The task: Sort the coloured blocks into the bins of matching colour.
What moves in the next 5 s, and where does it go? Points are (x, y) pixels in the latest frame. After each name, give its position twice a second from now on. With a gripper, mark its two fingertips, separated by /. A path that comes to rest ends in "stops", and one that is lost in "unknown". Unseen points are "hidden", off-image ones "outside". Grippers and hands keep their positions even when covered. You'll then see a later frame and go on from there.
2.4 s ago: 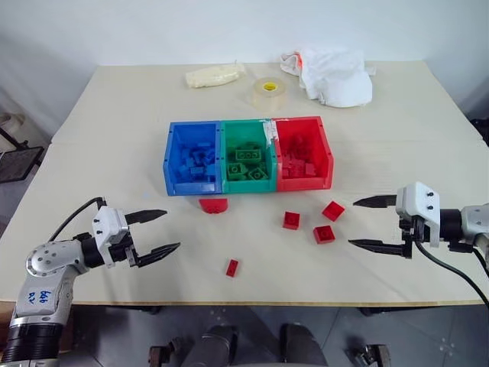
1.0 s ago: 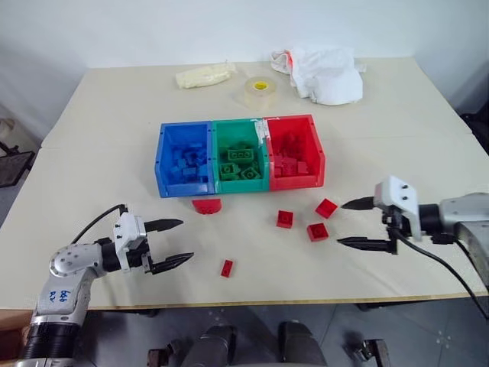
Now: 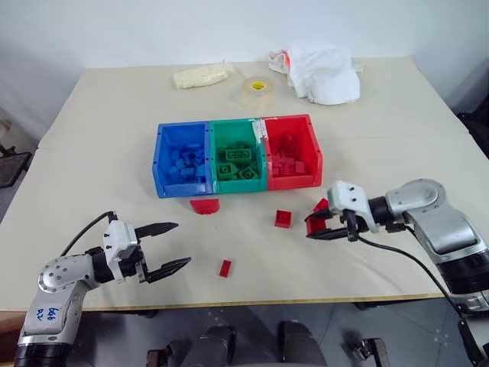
red square block: (316, 226) (289, 138) (283, 146) (288, 148) (290, 148) (291, 148) (288, 148) (282, 147) stops
red square block: (323, 207) (319, 206) (314, 206) (319, 206) (320, 206) (320, 206) (295, 150) (282, 141) stops
red square block: (283, 219) (277, 219) (274, 218) (278, 217) (279, 219) (280, 219) (278, 219) (274, 218) (275, 217) stops
red rounded block: (205, 206) (199, 207) (195, 208) (200, 206) (202, 206) (202, 206) (199, 207) stops
left gripper: (179, 225)/(192, 258) (183, 213)/(195, 246) (183, 208)/(196, 242) (168, 219)/(180, 251) (169, 219)/(181, 252) (169, 222)/(182, 257) (167, 220)/(181, 254) (168, 215)/(183, 248) (166, 209)/(180, 241) (163, 211)/(176, 243) (161, 217)/(175, 252)
right gripper: (304, 219)/(306, 236) (288, 128)/(277, 145) (290, 122)/(277, 155) (359, 216)/(352, 248) (329, 194)/(319, 222) (311, 200)/(307, 213) (291, 140)/(282, 157) (287, 128)/(275, 156) (337, 183)/(329, 214) (348, 205)/(342, 236) (283, 196)/(281, 226)

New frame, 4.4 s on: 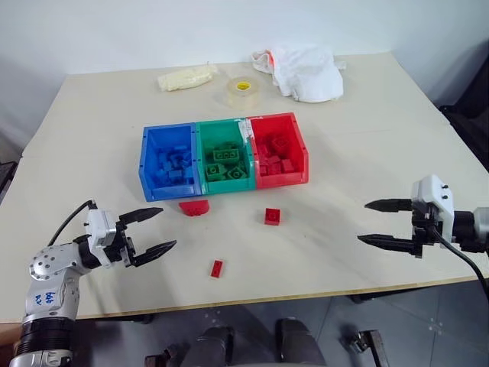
red square block: (280, 148) (283, 148) (281, 148) (278, 147) (277, 147) (280, 147) (281, 148) (284, 148) (288, 149) (292, 150) (295, 151)
red square block: (279, 144) (283, 144) (280, 144) (277, 143) (275, 141) (278, 142) (278, 142) (281, 143) (286, 143) (289, 144) (292, 145)
red square block: (272, 216) (274, 217) (272, 199) (275, 171) (283, 148) (286, 153) (286, 153) (289, 153) (293, 154) (296, 155) (299, 156)
small red rectangular brick: (216, 268) (219, 268) (217, 269) (216, 270) (215, 271) (217, 270) (217, 269) (219, 269) (221, 268) (223, 268) (225, 263)
red rounded block: (194, 207) (196, 207) (195, 207) (193, 208) (192, 209) (194, 208) (195, 207) (197, 207) (201, 206) (204, 206) (206, 205)
left gripper: (164, 209)/(176, 241) (161, 217)/(174, 252) (161, 218)/(176, 253) (164, 216)/(180, 250) (169, 211)/(184, 245) (168, 211)/(182, 244) (165, 213)/(178, 246) (160, 243)/(173, 281) (185, 255)/(196, 296) (219, 252)/(226, 287) (231, 255)/(234, 275)
right gripper: (364, 206)/(357, 237) (284, 199)/(283, 230) (277, 187)/(272, 210) (277, 159)/(268, 180) (284, 136)/(275, 165) (314, 179)/(311, 213) (346, 205)/(345, 240) (334, 203)/(337, 239) (321, 201)/(325, 237) (317, 202)/(321, 238) (320, 206)/(322, 242)

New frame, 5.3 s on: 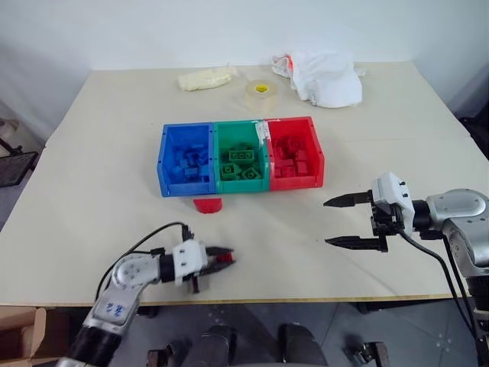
red square block: (301, 156) (296, 155) (296, 155) (296, 155) (296, 155) (296, 155) (296, 154) (292, 153) (295, 154) (296, 154) (291, 152)
small red rectangular brick: (225, 258) (224, 250) (223, 252) (224, 254) (234, 239) (260, 195) (287, 151) (280, 158) (283, 158) (284, 158) (279, 158)
left gripper: (234, 250)/(235, 261) (241, 229)/(244, 239) (234, 238)/(237, 249) (230, 247)/(231, 260) (239, 232)/(241, 243) (267, 181)/(274, 196) (296, 129)/(308, 150) (253, 164)/(263, 197) (171, 219)/(182, 249) (147, 222)/(162, 251) (184, 201)/(196, 226)
right gripper: (323, 205)/(325, 241) (329, 206)/(327, 242) (328, 209)/(326, 246) (327, 212)/(326, 249) (329, 208)/(325, 245) (335, 197)/(324, 232) (341, 187)/(322, 219) (334, 174)/(319, 208) (320, 193)/(319, 228) (320, 192)/(320, 226) (322, 197)/(319, 232)

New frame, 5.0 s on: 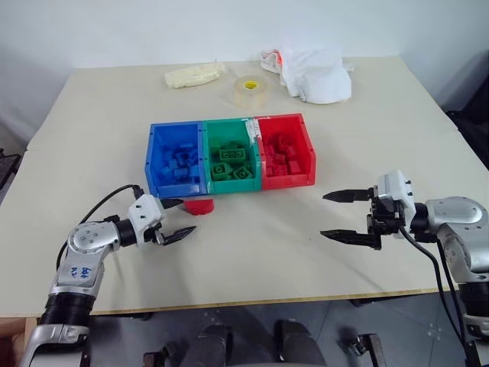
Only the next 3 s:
red rounded block: (199, 206) (203, 207) (212, 198) (279, 144) (282, 152) stops
left gripper: (184, 201)/(196, 226) (205, 200)/(214, 221) (213, 196)/(222, 207) (277, 138)/(287, 155) (267, 132)/(280, 162) (198, 164)/(213, 195) (151, 198)/(166, 229)
right gripper: (322, 197)/(319, 232) (325, 199)/(320, 233) (331, 199)/(324, 232) (339, 201)/(328, 236) (339, 186)/(324, 219) (326, 180)/(320, 214) (322, 179)/(321, 213)

